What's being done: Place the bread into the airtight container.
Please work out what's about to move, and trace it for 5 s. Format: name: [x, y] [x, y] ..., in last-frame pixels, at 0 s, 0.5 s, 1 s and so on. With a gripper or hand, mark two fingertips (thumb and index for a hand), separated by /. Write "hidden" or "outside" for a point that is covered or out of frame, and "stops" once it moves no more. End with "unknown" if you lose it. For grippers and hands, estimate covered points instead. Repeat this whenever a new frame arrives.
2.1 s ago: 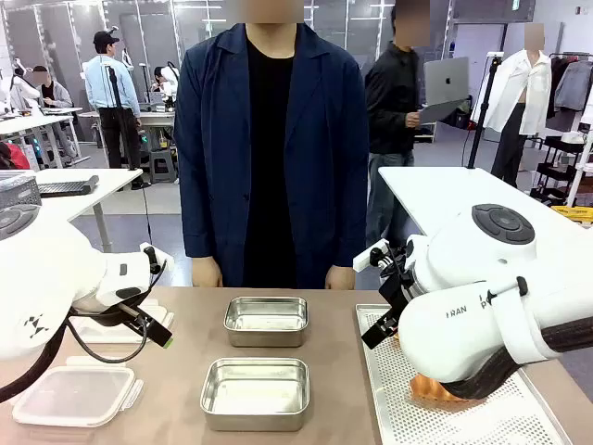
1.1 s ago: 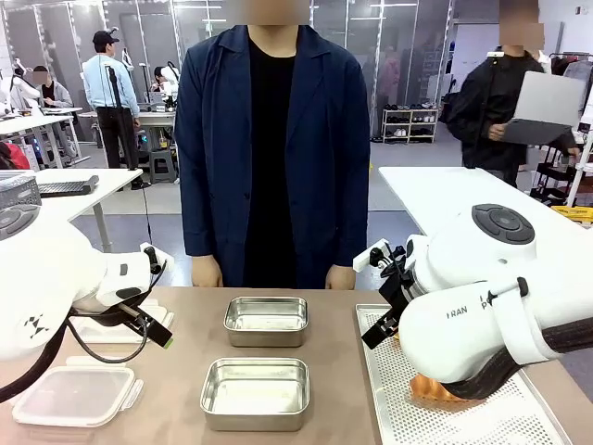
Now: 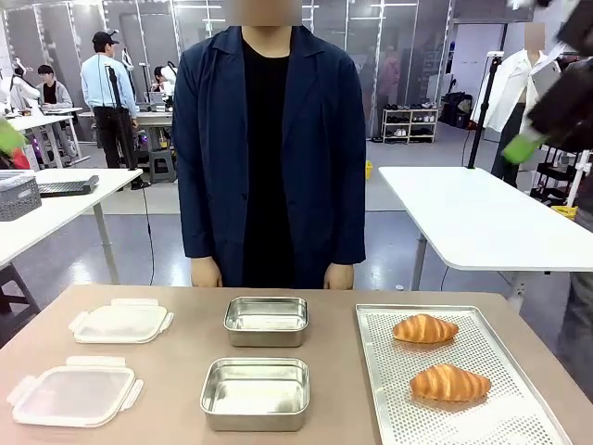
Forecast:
hand on the left: [221, 287]/[212, 296] [217, 289]/[209, 297] [207, 290]/[200, 299] [189, 289]/[183, 299] [179, 289]/[171, 299] [183, 291]/[175, 301] [188, 290]/[181, 299] [214, 287]/[207, 297] [232, 287]/[224, 295] [240, 286]/[233, 294] [238, 285]/[230, 293]
hand on the right: [325, 288]/[332, 298] [321, 288]/[328, 296] [313, 286]/[320, 294] [297, 287]/[304, 296] [287, 287]/[294, 297] [290, 286]/[296, 296] [299, 287]/[306, 296] [320, 287]/[326, 297] [337, 287]/[343, 296] [345, 289]/[352, 297] [342, 289]/[348, 299]
robot's left gripper: [25, 158]/[8, 157] outside outside stops
robot's right gripper: [544, 145]/[510, 158] outside outside outside outside [525, 232]/[552, 276] [482, 307]/[503, 349] [460, 327]/[476, 366] [451, 340]/[464, 378] [445, 352]/[457, 388] [442, 363]/[452, 398]

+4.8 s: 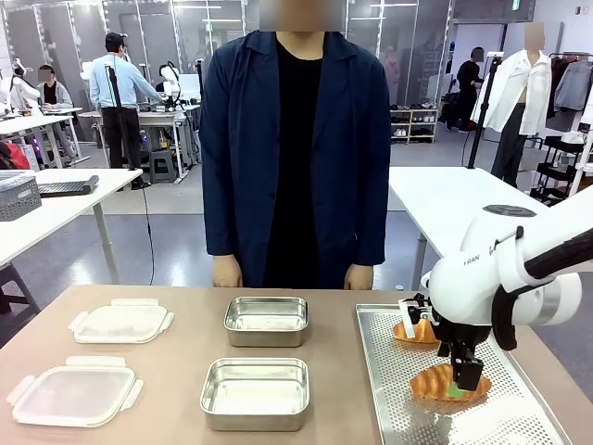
large croissant: [449, 383] [449, 383] [412, 360] [375, 337] [330, 325] [268, 352] [254, 373] [254, 380] [257, 392] stops
hand on the left: [241, 286]/[233, 294] [233, 285]/[225, 292] [229, 284]/[221, 292] [225, 284]/[217, 291] [221, 284]/[214, 291] [220, 283]/[213, 290] [226, 282]/[218, 289] [234, 282]/[227, 289] outside outside outside
hand on the right: [346, 289]/[352, 299] [336, 289]/[343, 299] [333, 289]/[339, 299] [329, 289]/[336, 299] [327, 289]/[333, 299] [328, 289]/[335, 299] outside outside outside outside outside
robot's right gripper: [444, 359]/[455, 394] [442, 374]/[449, 400] [443, 377]/[447, 391] [419, 332]/[422, 345] [319, 327]/[315, 341] [266, 353]/[260, 367] [258, 366]/[246, 391] [258, 364]/[244, 395] [259, 359]/[243, 395] stops

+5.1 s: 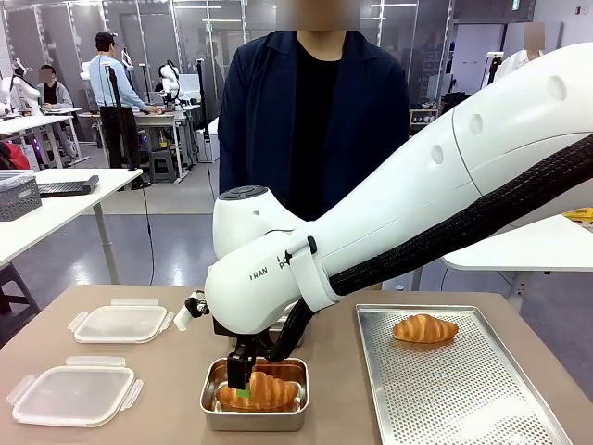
large translucent plastic lid: [75, 394] [75, 394] [75, 394] [79, 388] [107, 372] [153, 377] [199, 381] [245, 385] [255, 386] stops
hand on the left: outside outside outside [42, 346]/[31, 357] [65, 359]/[52, 376] [123, 354]/[114, 382] [181, 350]/[175, 387] [239, 345]/[236, 393] [240, 361]/[257, 411] [225, 399]/[219, 434] [218, 354]/[195, 383]
hand on the right: outside outside outside [158, 323]/[155, 345] [151, 358]/[139, 377] [184, 352]/[175, 381] [217, 347]/[211, 385] [249, 342]/[247, 389] [273, 360]/[247, 402] [292, 397]/[287, 431] [318, 331]/[337, 365]
robot's right gripper: [259, 359]/[243, 395] [258, 342]/[241, 377] [322, 294]/[314, 324] [423, 292]/[425, 324] [459, 303]/[462, 337] [435, 308]/[441, 337] [458, 301]/[457, 328] [458, 301]/[457, 328] [458, 301]/[457, 328] [482, 311]/[475, 339] [580, 315]/outside

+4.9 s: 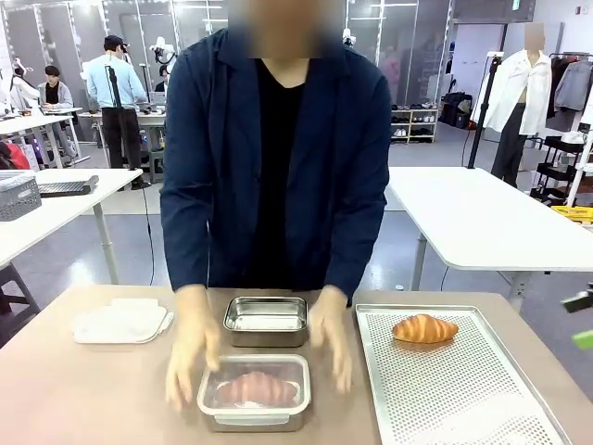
hand on the left: [215, 368]/[189, 400] [229, 299]/[219, 312] [214, 279]/[208, 286] [218, 280]/[211, 287] [246, 273]/[241, 280] [264, 270]/[259, 278] [247, 272]/[243, 280] [226, 278]/[221, 284] [216, 282]/[210, 288] [218, 284]/[212, 290] [225, 282]/[218, 288]
hand on the right: [316, 345]/[337, 384] [329, 277]/[337, 292] [333, 271]/[339, 276] [339, 283]/[346, 288] [349, 278]/[354, 285] [349, 277]/[353, 286] [339, 279]/[342, 288] [318, 282]/[323, 290] [309, 284]/[315, 291] [312, 284]/[318, 291] [317, 282]/[322, 289]
robot's right gripper: [566, 311]/[577, 342] [577, 319]/[591, 351] [570, 304]/[584, 336] [526, 275]/[543, 308] [447, 276]/[462, 308] [432, 286]/[439, 315] [432, 283]/[440, 313] [420, 305]/[429, 333] [421, 311]/[430, 338] [421, 319]/[427, 341] [421, 324]/[425, 339]

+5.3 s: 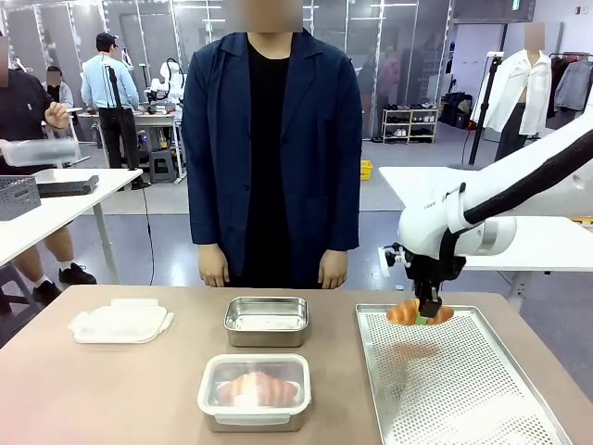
small croissant: [419, 312] [371, 286] [302, 289] [263, 308] [268, 312] [265, 316] [261, 322] stops
small translucent plastic lid: [120, 323] [120, 323] [120, 323] [120, 323] [120, 323] [120, 323] [120, 323] [120, 323] [120, 323] [133, 313] [155, 296]
hand on the left: [228, 280]/[221, 286] [227, 279]/[221, 286] [223, 281]/[216, 287] [218, 282]/[211, 287] [217, 282]/[211, 287] [216, 282]/[210, 288] [215, 283]/[209, 288] [213, 283]/[207, 289] [185, 280]/[179, 287] [148, 282]/[142, 290] [117, 288]/[111, 298]
hand on the right: [320, 281]/[324, 288] [320, 281]/[325, 288] [317, 282]/[322, 289] [310, 283]/[316, 290] [310, 283]/[314, 290] [309, 283]/[314, 291] [308, 284]/[313, 291] [307, 285]/[312, 292] [281, 281]/[285, 289] [241, 280]/[240, 291] [200, 284]/[193, 299]
robot's right gripper: [417, 310]/[419, 323] [369, 285]/[367, 297] [301, 285]/[297, 297] [268, 301]/[260, 320] [271, 300]/[262, 322] [272, 297]/[262, 321] [272, 298]/[262, 322] [272, 298]/[262, 322] [280, 282]/[271, 304] [356, 220]/[340, 238] [458, 171]/[430, 187]

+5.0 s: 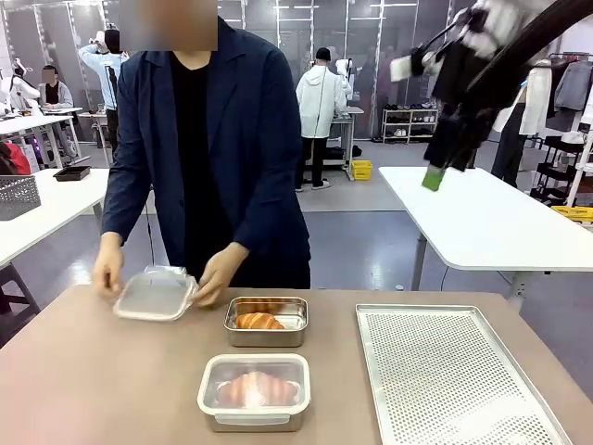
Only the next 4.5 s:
small translucent plastic lid: [155, 296] [246, 270] [264, 304] [266, 312] stops
hand on the left: [117, 288]/[111, 298] [205, 267]/[206, 279] [224, 301]/[208, 311] [247, 299]/[246, 322] [262, 296]/[250, 339] [245, 318]/[242, 347] [225, 306]/[222, 324] [204, 285]/[198, 293] [217, 281]/[210, 288] [238, 282]/[231, 288]
hand on the right: [200, 284]/[193, 299] [284, 260]/[287, 269] [305, 299]/[313, 313] [291, 300]/[281, 322] [270, 295]/[271, 332] [287, 325]/[280, 345] [311, 302]/[306, 313] [335, 264]/[337, 270] [349, 268]/[352, 274] [359, 283]/[365, 290]
robot's right gripper: [458, 171]/[430, 187] [562, 122]/[519, 140] outside/[572, 148] outside/[574, 141] stops

